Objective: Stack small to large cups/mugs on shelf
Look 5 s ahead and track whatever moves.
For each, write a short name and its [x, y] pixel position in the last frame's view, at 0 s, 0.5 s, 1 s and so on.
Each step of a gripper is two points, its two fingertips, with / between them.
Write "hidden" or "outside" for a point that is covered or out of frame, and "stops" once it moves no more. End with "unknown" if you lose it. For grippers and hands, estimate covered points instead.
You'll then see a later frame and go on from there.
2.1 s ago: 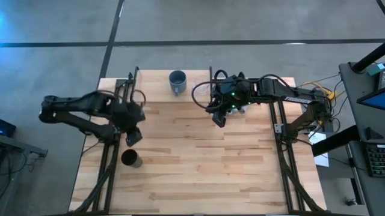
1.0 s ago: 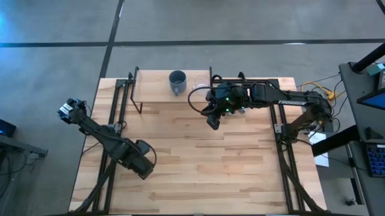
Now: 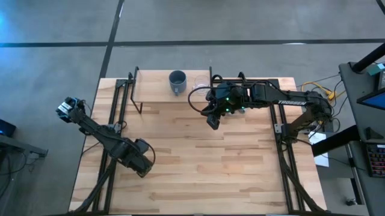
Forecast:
black tumbler cup: hidden hidden hidden hidden hidden [149, 133] [149, 91] [149, 79] stops
robot's left gripper: [135, 162]/[137, 164] [128, 157]/[128, 157] [134, 157]/[134, 158] [133, 159]/[136, 162] [132, 162]/[133, 162] [143, 138]/[143, 138] [144, 90]/[144, 90] [144, 84]/[144, 84] [150, 86]/[150, 86] stops

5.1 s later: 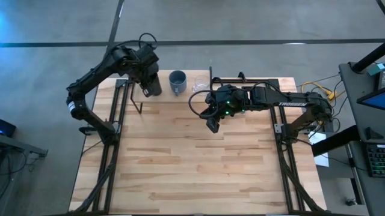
robot's left gripper: [147, 81]/[149, 84] [147, 80]/[148, 82] [139, 85]/[139, 85] [131, 88]/[131, 88] [140, 95]/[140, 95] [142, 99]/[142, 99] [128, 99]/[128, 99] [132, 96]/[132, 96] [135, 101]/[135, 101] [128, 100]/[128, 100] [131, 106]/[131, 106]
robot's right gripper: [200, 117]/[201, 115] [200, 117]/[201, 115] [206, 113]/[207, 111] [226, 114]/[226, 114] [232, 105]/[232, 105] [236, 101]/[236, 101] [237, 102]/[237, 102] [236, 103]/[236, 103] [240, 103]/[240, 103] [239, 97]/[239, 97] [244, 102]/[244, 102]

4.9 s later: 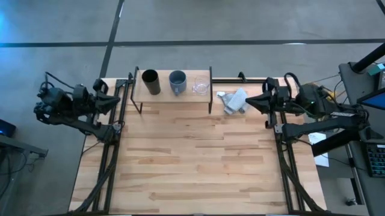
robot's left gripper: [128, 102]/[128, 102] [126, 108]/[126, 108] [138, 114]/[138, 114] [146, 125]/[146, 125] [149, 127]/[149, 127] stops
robot's right gripper: [245, 100]/[245, 100] [245, 106]/[245, 106] [249, 113]/[249, 113] [248, 121]/[248, 121] [248, 122]/[248, 122] [244, 124]/[244, 124] stops

